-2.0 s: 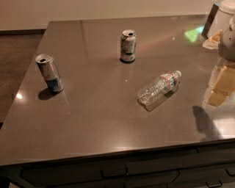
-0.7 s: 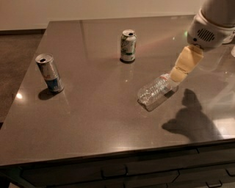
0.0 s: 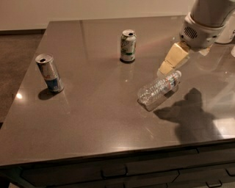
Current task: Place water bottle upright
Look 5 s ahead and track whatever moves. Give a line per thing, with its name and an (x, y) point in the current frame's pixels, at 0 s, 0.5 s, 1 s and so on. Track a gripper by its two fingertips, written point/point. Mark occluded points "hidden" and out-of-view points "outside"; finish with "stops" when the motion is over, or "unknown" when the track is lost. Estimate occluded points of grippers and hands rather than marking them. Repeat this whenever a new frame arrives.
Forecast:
clear plastic water bottle: (159, 88) (159, 88) (159, 88) (159, 88) (159, 88) (159, 88) (159, 88) (159, 88) (160, 88) (160, 79) (161, 70)
robot gripper: (159, 76)/(204, 55) (153, 77)/(204, 63) (148, 77)/(201, 66) (144, 76)/(198, 69) (144, 75)/(199, 77) (144, 73)/(200, 85) (142, 75)/(196, 93) (147, 80)/(185, 95) (153, 83)/(172, 93) (152, 75)/(171, 83) (151, 68)/(171, 71)

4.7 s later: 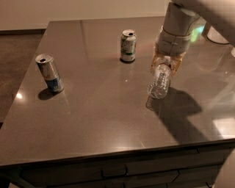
clear plastic water bottle: (161, 76) (161, 68) (162, 61) (162, 58) (162, 57) (162, 56) (163, 55) (162, 54) (161, 53) (160, 55) (158, 57)
robot gripper: (151, 73)/(171, 78) (151, 65)/(171, 67) (150, 61)/(169, 58) (150, 61)/(164, 56) (150, 61)/(160, 54) (150, 61)/(159, 52) (151, 59)/(158, 51) (151, 56)/(156, 48) (152, 54)/(155, 46) (151, 56)/(154, 48) (150, 60)/(153, 50)

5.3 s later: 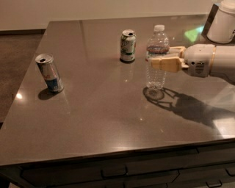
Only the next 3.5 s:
clear plastic water bottle: (157, 58) (155, 58) (153, 58) (150, 60) (148, 62) (147, 63) (147, 63) (131, 75)
robot gripper: (148, 62)/(153, 51) (146, 62)/(152, 51) (144, 62)/(151, 50) (141, 64)/(148, 52) (138, 67)/(146, 53) (137, 67)/(146, 53) (136, 67)/(149, 51) (133, 82)/(162, 47)

